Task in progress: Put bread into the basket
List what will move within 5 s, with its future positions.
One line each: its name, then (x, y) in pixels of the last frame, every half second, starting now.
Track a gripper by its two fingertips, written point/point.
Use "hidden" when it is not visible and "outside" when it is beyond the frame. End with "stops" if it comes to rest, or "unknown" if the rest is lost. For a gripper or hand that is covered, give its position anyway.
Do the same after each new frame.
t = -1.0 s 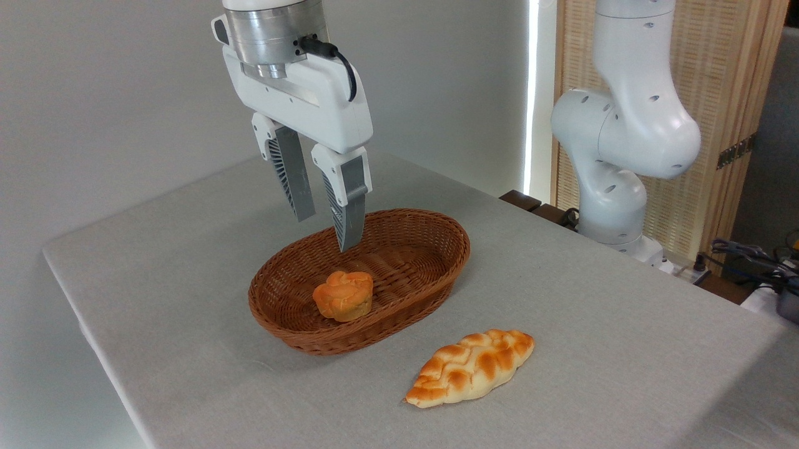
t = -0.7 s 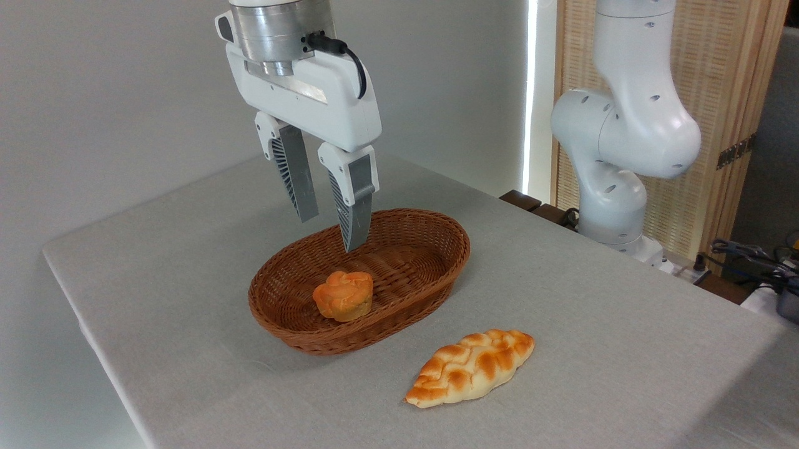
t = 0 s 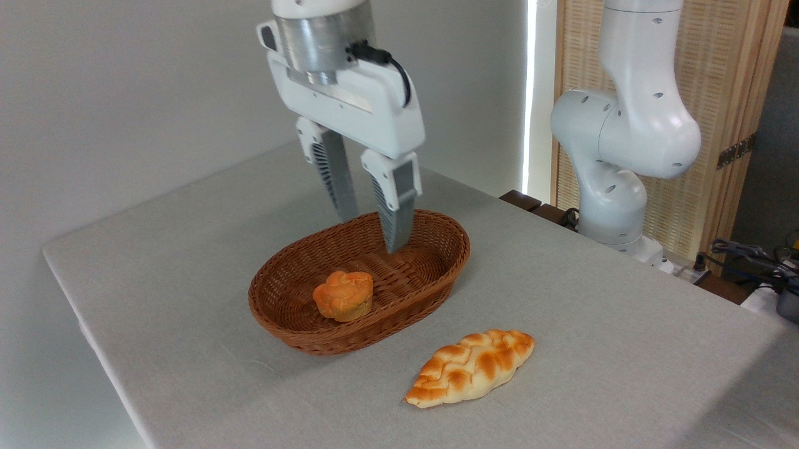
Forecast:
braided golden bread loaf: (471, 368) (471, 368) (471, 368) (471, 368) (471, 369) (471, 369) (438, 319) (405, 269) (387, 247) (391, 261) (391, 263)
white gripper with grey fingers: (350, 220)/(396, 249) (421, 287)/(469, 322) (453, 308)/(498, 349) (462, 328)/(504, 369) (458, 342)/(503, 382) (464, 345)/(496, 375) (432, 298)/(460, 322) (400, 250)/(424, 269) (380, 224)/(404, 241) (372, 224)/(402, 245) (340, 206)/(373, 230)

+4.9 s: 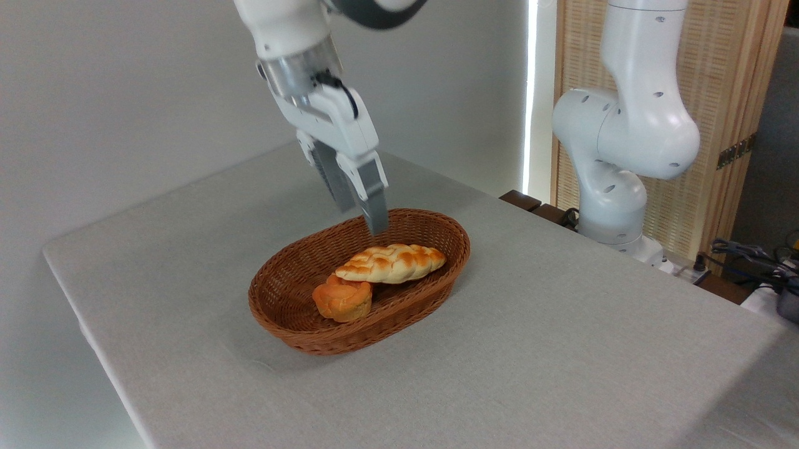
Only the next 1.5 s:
white gripper with grey fingers: (347, 210)/(378, 233) (312, 192)/(352, 220) (309, 199)/(352, 226) (307, 206)/(351, 233)

